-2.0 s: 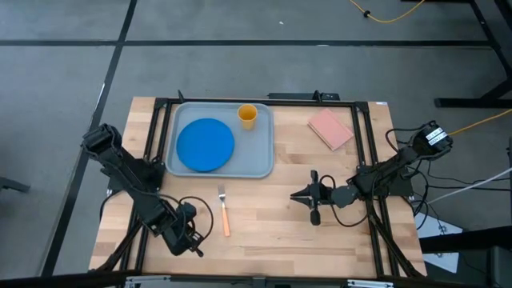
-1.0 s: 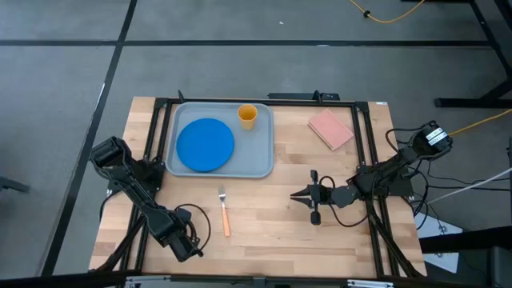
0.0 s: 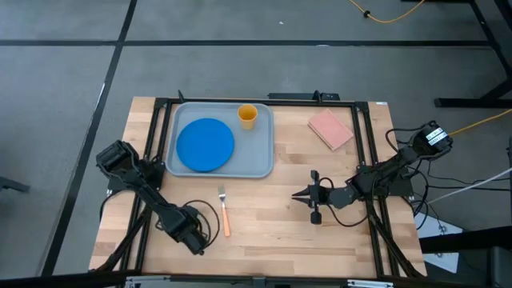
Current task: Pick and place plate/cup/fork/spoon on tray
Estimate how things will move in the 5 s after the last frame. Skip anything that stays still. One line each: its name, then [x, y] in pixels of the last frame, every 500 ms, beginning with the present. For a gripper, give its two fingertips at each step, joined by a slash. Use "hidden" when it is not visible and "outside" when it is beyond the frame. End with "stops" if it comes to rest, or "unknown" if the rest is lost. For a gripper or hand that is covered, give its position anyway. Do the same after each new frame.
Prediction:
dark metal spoon: hidden hidden [206, 214] [209, 215] [224, 217] [227, 213] stops
robot's left gripper: [182, 235]/[182, 235] [197, 214]/[197, 214] [204, 205]/[204, 205] [206, 212]/[206, 212] [222, 211]/[222, 211] [236, 202]/[236, 202] [238, 204]/[238, 204] [205, 192]/[205, 192] [200, 186]/[200, 186] [200, 189]/[200, 189] [199, 191]/[199, 191]
robot's right gripper: [292, 198]/[292, 196] [292, 199]/[292, 196] [292, 199]/[292, 196] [293, 199]/[293, 196] [294, 198]/[294, 196] [294, 198]/[294, 196] [293, 197]/[293, 194] [294, 165]/[295, 163] [273, 153]/[274, 151] [228, 155]/[229, 153] [229, 164]/[231, 163]

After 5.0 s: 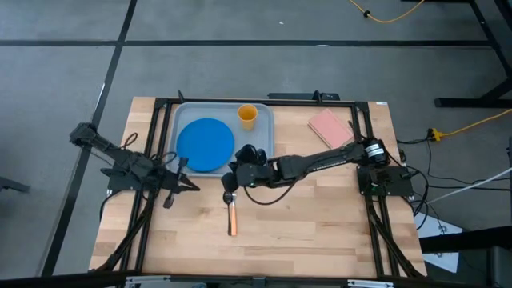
fork with orange handle: [234, 211] [234, 211] [234, 211] [234, 211] [234, 211] [241, 209] [257, 200] [267, 196] stops
dark metal spoon: [229, 212] [229, 212] [229, 212] [229, 212] [229, 212] [236, 210] [252, 202] [262, 199] stops
robot's left gripper: [199, 191]/[199, 191] [203, 170]/[203, 170] [205, 157]/[205, 157] [204, 152]/[204, 152] [204, 152]/[204, 152] [204, 153]/[204, 153] [205, 155]/[205, 155] [205, 155]/[205, 155] [205, 151]/[205, 151] stops
robot's right gripper: [229, 164]/[231, 163] [222, 178]/[224, 176] [211, 176]/[213, 175] [219, 202]/[221, 201] [223, 214]/[224, 213] [234, 209]/[236, 209] [247, 205]/[249, 204] [257, 194]/[259, 192] [249, 204]/[251, 202] [264, 201]/[270, 197] [287, 166]/[293, 160]

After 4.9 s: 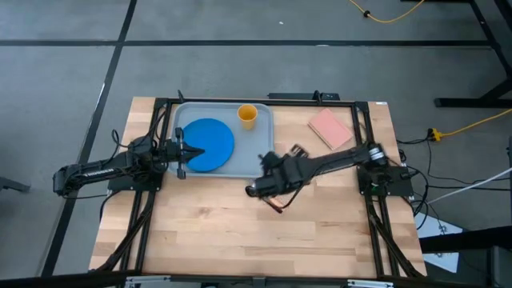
fork with orange handle: [268, 195] [268, 195] [268, 195] [268, 195] [268, 195] [269, 195] [271, 193] [274, 190] [274, 191] [261, 165] [256, 156]
robot's right gripper: [277, 169]/[282, 163] [275, 180]/[281, 176] [257, 182]/[262, 179] [243, 181]/[246, 175] [261, 195]/[264, 188] [265, 196]/[267, 189] [270, 196]/[273, 190] [275, 194]/[276, 192] [281, 198]/[282, 196] [263, 165]/[265, 165] [256, 155]/[258, 155]

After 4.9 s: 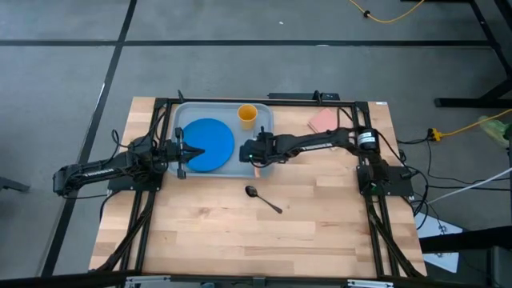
dark metal spoon: [263, 199] [263, 199] [263, 199] [263, 199] [263, 199] [257, 197] [243, 190] [228, 184] [239, 154] [246, 152] [247, 152]
robot's right gripper: [256, 156]/[258, 156] [257, 153]/[262, 154] [248, 148]/[254, 148] [244, 199]/[248, 195] [259, 201]/[262, 196] [264, 203]/[267, 198] [264, 204]/[265, 204] [227, 188]/[227, 188] [239, 152]/[239, 152] [246, 152]/[246, 152] [247, 152]/[248, 152]

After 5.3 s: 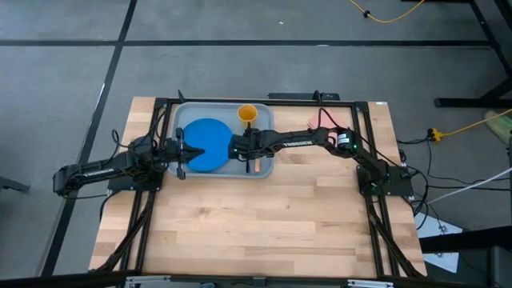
robot's right gripper: [247, 152]/[248, 152] [249, 150]/[251, 150] [248, 150]/[251, 150] [248, 160]/[252, 159] [250, 163]/[253, 161] [251, 168]/[254, 167] [254, 167]/[257, 166] [240, 159]/[243, 157] [226, 181]/[229, 178] [231, 194]/[232, 191] [243, 211]/[245, 208]

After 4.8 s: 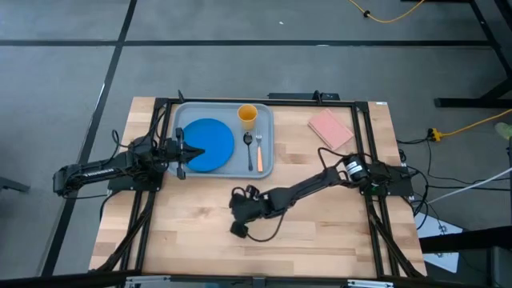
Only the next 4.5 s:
robot's left gripper: [205, 151]/[205, 151] [205, 151]/[205, 151] [205, 151]/[205, 151] [205, 151]/[205, 151] [205, 151]/[205, 151] [205, 151]/[205, 151] [205, 151]/[205, 151] [202, 153]/[202, 153] [201, 164]/[201, 164] [201, 164]/[201, 164]
robot's right gripper: [232, 211]/[233, 208] [274, 199]/[275, 196] [307, 202]/[306, 198] [318, 190]/[317, 186] [323, 181]/[322, 178] [321, 176]/[320, 172] [318, 170]/[318, 167] stops

